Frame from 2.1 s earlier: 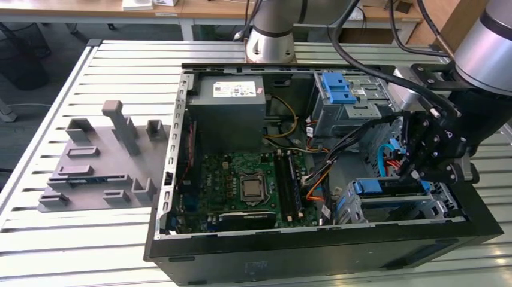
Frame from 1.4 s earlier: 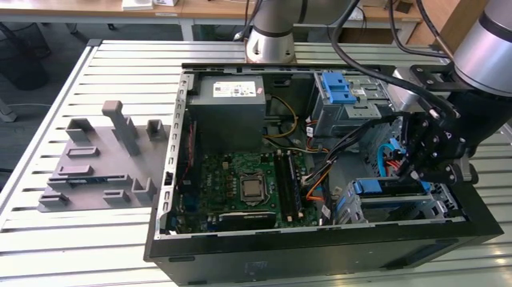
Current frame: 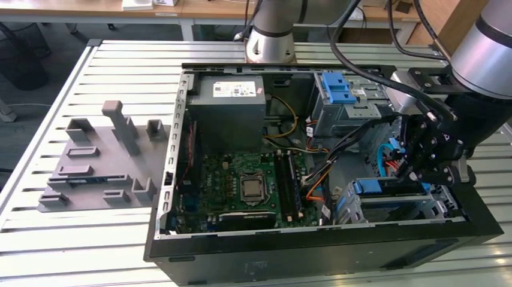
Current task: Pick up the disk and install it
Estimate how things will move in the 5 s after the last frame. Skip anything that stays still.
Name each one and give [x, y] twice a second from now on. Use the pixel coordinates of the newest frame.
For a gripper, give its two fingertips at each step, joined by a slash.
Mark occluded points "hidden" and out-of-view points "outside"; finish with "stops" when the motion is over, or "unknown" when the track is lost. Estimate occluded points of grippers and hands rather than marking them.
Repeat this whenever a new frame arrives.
gripper: [404, 178]/[406, 182] [404, 175]/[408, 183] [407, 171]/[411, 180] [408, 173]/[410, 177] [409, 175]/[409, 175] [409, 174]/[409, 175] [409, 174]/[409, 175] [406, 175]/[406, 175] [405, 174]/[405, 174] [409, 169]/[409, 169] [414, 163]/[414, 164]

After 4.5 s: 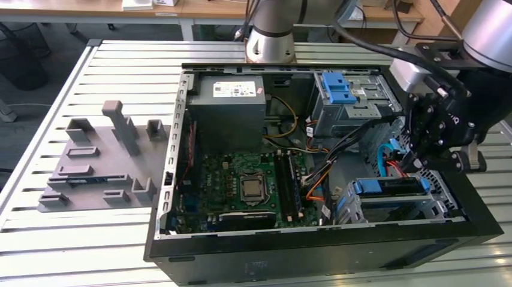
gripper: [409, 169]/[409, 169] [414, 163]/[414, 164] [414, 160]/[414, 160] [409, 158]/[410, 159] [407, 154]/[407, 154] [405, 151]/[405, 151] [404, 151]/[404, 151] stops

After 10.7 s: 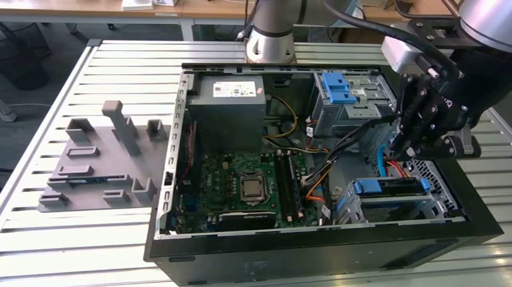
gripper: [398, 150]/[402, 159] [397, 152]/[401, 161] [395, 153]/[399, 162] [395, 155]/[398, 163] [395, 155]/[397, 159] [394, 160]/[396, 164] [395, 167]/[396, 170] [395, 168]/[396, 171] [395, 172]/[397, 175] stops

